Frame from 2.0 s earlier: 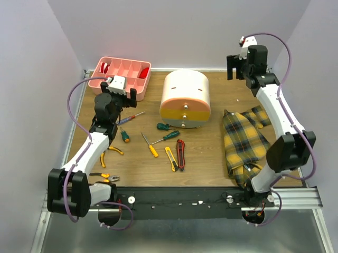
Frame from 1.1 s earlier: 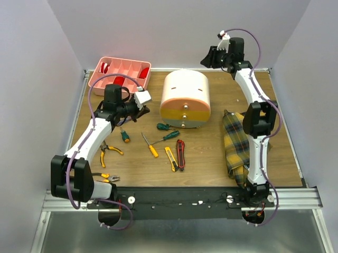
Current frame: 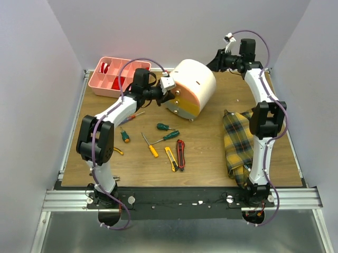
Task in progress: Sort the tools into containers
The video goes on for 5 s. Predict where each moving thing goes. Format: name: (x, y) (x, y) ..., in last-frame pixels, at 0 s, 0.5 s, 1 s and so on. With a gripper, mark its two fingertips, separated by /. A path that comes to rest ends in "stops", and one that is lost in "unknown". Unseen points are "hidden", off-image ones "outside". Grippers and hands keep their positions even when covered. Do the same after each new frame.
orange drawer: (186, 86) (185, 84) (185, 84) (185, 84) (185, 84) (186, 84) (187, 83) (187, 83) (182, 86) (176, 91) (172, 93)
robot's left gripper: (175, 97)/(175, 97) (173, 97)/(175, 100) (161, 83)/(168, 86) (170, 85)/(173, 84) (175, 85)/(177, 85) (177, 87)/(178, 86) (179, 87)/(181, 86) (178, 86)/(180, 86) (178, 85)/(179, 85) (166, 94)/(167, 94) (158, 103)/(162, 104)
robot's right gripper: (206, 67)/(209, 66) (213, 65)/(220, 63) (219, 48)/(230, 42) (200, 63)/(208, 56) (196, 68)/(204, 60) (194, 70)/(202, 63) (191, 70)/(199, 63) (191, 69)/(199, 62) (191, 69)/(199, 61) stops

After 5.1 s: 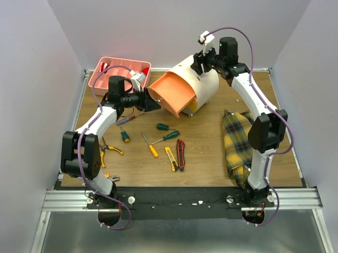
robot's left gripper: (156, 104)/(160, 106) (134, 115)/(141, 117) (118, 131)/(127, 129) (113, 123)/(124, 123) (117, 114)/(126, 116) (120, 112)/(127, 117) (122, 115)/(129, 119) (123, 113)/(128, 119) (123, 113)/(129, 118) (116, 102)/(125, 104) (104, 106)/(115, 106)
robot's right gripper: (191, 66)/(200, 59) (191, 66)/(201, 57) (193, 68)/(204, 59) (194, 70)/(205, 62) (196, 74)/(207, 66) (196, 74)/(207, 66) (201, 79)/(214, 70) (205, 86)/(217, 77) (201, 123)/(209, 114) (190, 140)/(203, 136) (177, 154)/(191, 151)

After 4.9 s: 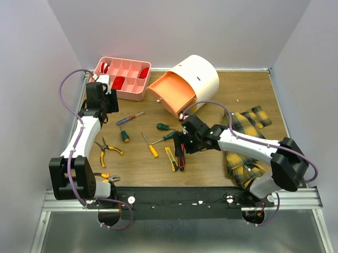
red and black utility knife: (181, 155) (181, 155) (180, 148) (174, 122) (169, 100) (170, 91) (174, 92) stops
robot's left gripper: (105, 105)/(116, 104) (101, 107)/(113, 106) (100, 108)/(112, 107) (110, 107)/(120, 107) (113, 111)/(123, 110) (113, 112)/(123, 111) (114, 111)/(124, 111) (113, 109)/(123, 108) (105, 112)/(115, 109) (103, 118)/(114, 115) (104, 118)/(115, 115)
robot's right gripper: (176, 153)/(190, 149) (176, 155)/(189, 153) (184, 157)/(188, 156) (189, 136)/(192, 131) (171, 98)/(174, 94) (171, 92)/(174, 88) (172, 93)/(179, 84) (177, 107)/(185, 96) (171, 163)/(181, 151) (165, 164)/(175, 159) (168, 162)/(172, 160)

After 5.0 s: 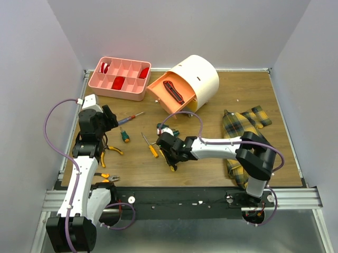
orange drawer: (172, 93) (172, 93) (172, 93) (172, 93) (172, 93) (172, 93) (174, 92) (182, 88) (186, 84) (187, 80) (185, 80)
red and black utility knife: (174, 92) (174, 92) (174, 92) (173, 92) (173, 93) (173, 93) (174, 92) (182, 87) (185, 84) hidden hidden
yellow utility knife: (167, 160) (156, 148) (161, 101) (166, 85) (166, 102) (166, 102) (166, 102) hidden hidden hidden hidden
robot's left gripper: (104, 118)/(115, 115) (104, 119)/(115, 115) (108, 113)/(118, 110) (117, 112)/(126, 110) (124, 111)/(133, 111) (144, 102)/(144, 102) (157, 93)/(157, 93) (173, 95)/(173, 95) (177, 91)/(177, 91) (177, 87)/(181, 88) (165, 90)/(173, 90)
robot's right gripper: (168, 162)/(172, 160) (162, 159)/(164, 156) (162, 102)/(165, 99) (167, 86)/(170, 84) (166, 95)/(176, 86) (216, 52)/(216, 52) (214, 63)/(214, 63) (212, 65)/(212, 65) (209, 71)/(209, 71) (212, 72)/(212, 72) (217, 54)/(224, 51)

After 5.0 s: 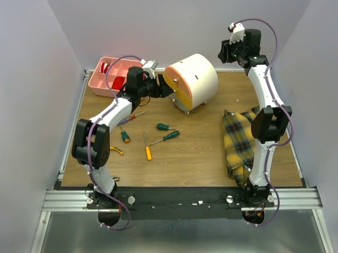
yellow drawer: (186, 90) (186, 90) (186, 90) (186, 90) (175, 94) (172, 96) stops
blue and red screwdriver: (129, 119) (129, 119) (129, 119) (129, 119) (129, 119) (129, 119) (130, 120) (130, 121) (133, 115) (148, 88) (164, 75)
robot's left gripper: (166, 90)/(173, 90) (168, 92)/(173, 90) (172, 90)/(175, 88) (174, 91)/(176, 90) (168, 96)/(169, 96) (155, 103)/(160, 102) (133, 108)/(139, 112) (128, 119)/(131, 125) (130, 121)/(131, 122) (151, 83)/(151, 84) (164, 74)/(165, 73)
robot's right gripper: (218, 55)/(225, 53) (193, 62)/(199, 56) (192, 67)/(197, 62) stops

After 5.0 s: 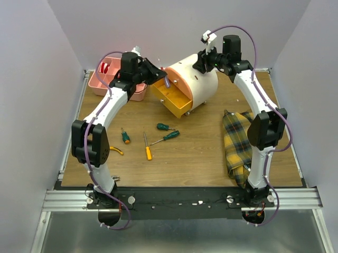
blue and red screwdriver: (164, 75) (171, 86) (177, 91) (177, 89) stops
stubby green screwdriver with orange cap: (125, 136) (125, 136) (125, 136) (125, 136) (121, 135) (125, 129) (148, 76) (165, 81) (170, 87) stops
robot's left gripper: (164, 74)/(165, 73) (162, 84)/(167, 77) (137, 86)/(147, 82) (123, 131)/(132, 129) (119, 139)/(125, 137) (124, 132)/(129, 130) (148, 83)/(152, 81) (167, 87)/(171, 84) (147, 80)/(154, 76) (143, 120)/(151, 118) (141, 145)/(149, 143)

